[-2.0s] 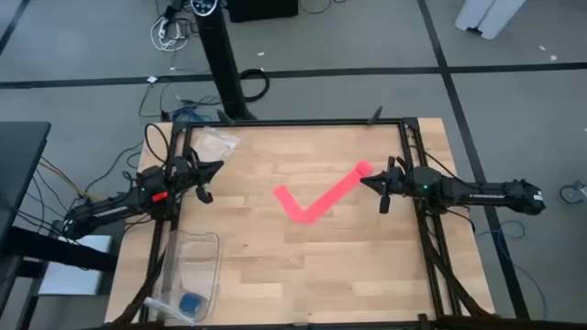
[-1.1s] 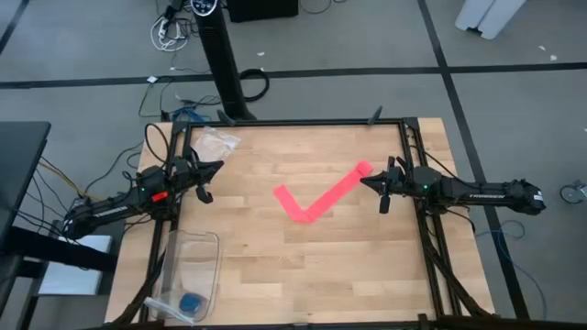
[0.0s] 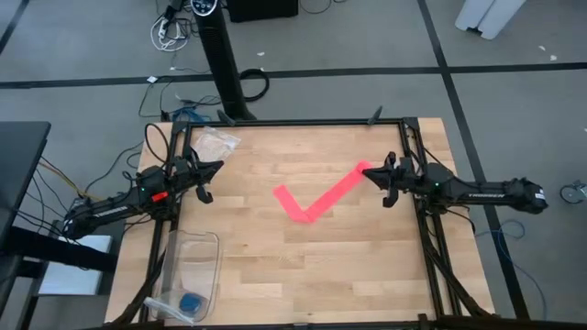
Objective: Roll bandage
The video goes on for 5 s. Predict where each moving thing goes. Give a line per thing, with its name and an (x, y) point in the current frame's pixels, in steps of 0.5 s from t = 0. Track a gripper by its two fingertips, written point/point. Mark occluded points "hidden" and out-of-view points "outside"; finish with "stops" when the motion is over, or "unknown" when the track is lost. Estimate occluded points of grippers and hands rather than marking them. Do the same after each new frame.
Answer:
robot's right gripper: (361, 172)/(362, 172) (338, 183)/(339, 180) (306, 193)/(307, 188) (284, 190)/(287, 184) (283, 189)/(285, 183) (284, 188)/(287, 183) (282, 190)/(284, 186) (280, 198)/(280, 198) (276, 221)/(276, 221) (289, 245)/(289, 244) (289, 253)/(290, 245)

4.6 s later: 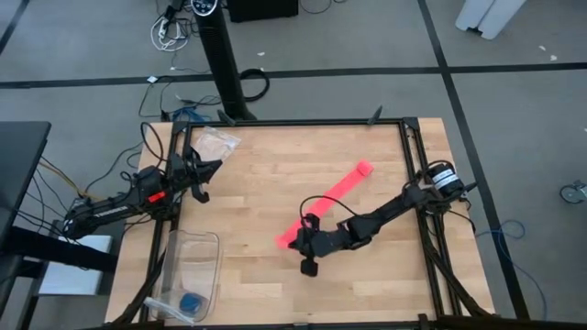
pink bandage: (322, 205) (321, 206) (321, 207) (320, 208) (320, 208) (320, 208) (320, 208) (320, 207) (320, 206) (311, 211) (302, 216)
robot's left gripper: (223, 163)/(223, 163) (224, 165)/(224, 166) (226, 171)/(226, 171) (227, 171)/(227, 171) (226, 169)/(226, 169) (226, 168)/(226, 168) (226, 168)/(226, 168) (226, 168)/(226, 168) (226, 171)/(227, 171) (227, 179)/(226, 182) (242, 190)/(241, 195)
robot's right gripper: (290, 248)/(290, 246) (287, 251)/(288, 244) (329, 208)/(329, 208) (360, 188)/(362, 187) (354, 181)/(363, 182) (360, 173)/(369, 175) (357, 168)/(367, 170) (360, 161)/(366, 161) (344, 159)/(345, 159) (308, 177)/(308, 176) (299, 196)/(299, 194)

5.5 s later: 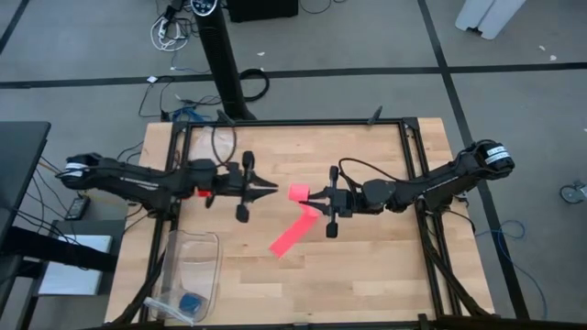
robot's left gripper: (278, 187)/(278, 191) (291, 199)/(291, 200) (290, 203)/(290, 203) (299, 205)/(299, 205) (299, 204)/(299, 204) (300, 200)/(300, 200) (302, 205)/(302, 205) (301, 200)/(301, 200) stops
robot's right gripper: (300, 201)/(300, 200) (301, 209)/(301, 207) (301, 210)/(301, 209) (301, 210)/(301, 208) (301, 209)/(302, 199) (301, 209)/(301, 203) (301, 208)/(301, 202) (305, 207)/(306, 199) (307, 212)/(308, 203) (310, 216)/(312, 206) (316, 215)/(319, 207)

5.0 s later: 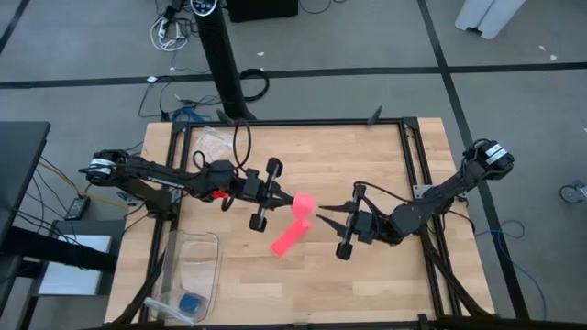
robot's right gripper: (316, 214)/(318, 207) (311, 204)/(311, 203) (312, 202)/(313, 199) (308, 199)/(309, 197) (308, 198)/(309, 194) (305, 200)/(306, 195) (301, 196)/(302, 192) (300, 204)/(300, 200) (303, 203)/(305, 196) (308, 194)/(308, 194) (306, 195)/(306, 195)

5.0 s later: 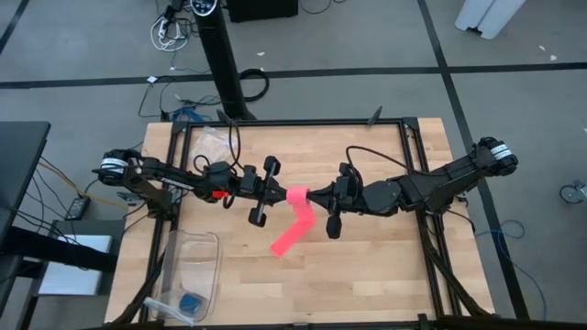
pink bandage: (298, 219) (297, 218) (296, 218) (296, 218) (296, 214) (293, 210) (293, 209) (292, 209) (291, 208) (285, 205) (289, 192)
robot's left gripper: (294, 196)/(294, 196) (293, 194)/(293, 194) (293, 195)/(293, 195) (292, 192)/(292, 192) (283, 182)/(283, 182) (281, 177)/(281, 177) (281, 175)/(281, 175) (282, 174)/(282, 174) (282, 174)/(282, 174) (285, 167)/(285, 167) (286, 170)/(286, 170)
robot's right gripper: (306, 195)/(306, 195) (307, 197)/(308, 194) (303, 193)/(303, 191) (305, 194)/(306, 190) (313, 209)/(314, 200) (290, 258)/(290, 251) (281, 257)/(283, 251) (274, 262)/(276, 256) (276, 254)/(276, 253) (288, 255)/(288, 255) (305, 203)/(305, 203)

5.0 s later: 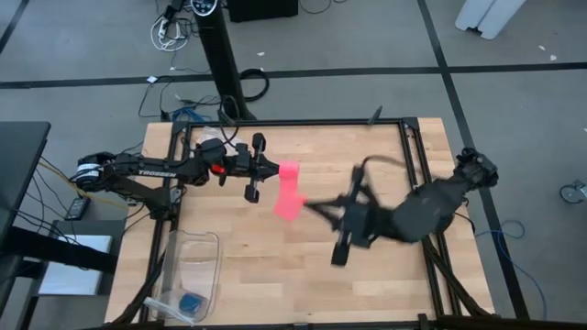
pink bandage: (289, 192) (303, 167) (312, 142) (314, 130) (311, 139) (289, 214) (285, 212) (284, 202) (284, 194) stops
robot's left gripper: (286, 170)/(286, 170) (287, 172)/(287, 172) (288, 177)/(288, 177) (288, 195)/(288, 195) (285, 211)/(285, 211) (284, 209)/(284, 209) (277, 197)/(277, 197) (278, 188)/(278, 188) (279, 182)/(279, 182) stops
robot's right gripper: (305, 203)/(305, 203) (335, 130)/(335, 130) (345, 90)/(345, 90) (347, 59)/(347, 59) (350, 48)/(353, 46) (339, 85)/(345, 79) (329, 145)/(329, 145) (309, 185)/(309, 185) (309, 220)/(309, 220) (298, 230)/(301, 219) (294, 222)/(299, 211)

